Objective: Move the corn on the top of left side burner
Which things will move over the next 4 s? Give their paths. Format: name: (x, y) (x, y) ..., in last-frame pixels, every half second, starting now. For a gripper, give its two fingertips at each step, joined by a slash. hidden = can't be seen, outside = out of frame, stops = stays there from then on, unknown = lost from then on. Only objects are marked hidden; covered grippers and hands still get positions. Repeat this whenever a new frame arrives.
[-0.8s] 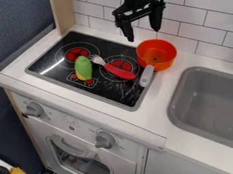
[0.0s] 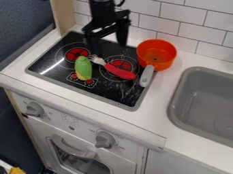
green and yellow toy corn: (83, 68) (83, 68) (83, 68) (83, 68) (80, 51) (79, 38) (82, 36) stops
black robot gripper: (98, 55)/(123, 45) (85, 63)/(108, 54) (71, 71)/(94, 63) (75, 72)/(92, 66) (72, 54)/(88, 47) (72, 41)/(86, 34) (76, 39)/(88, 32) (74, 39)/(89, 30) (77, 37)/(92, 27)

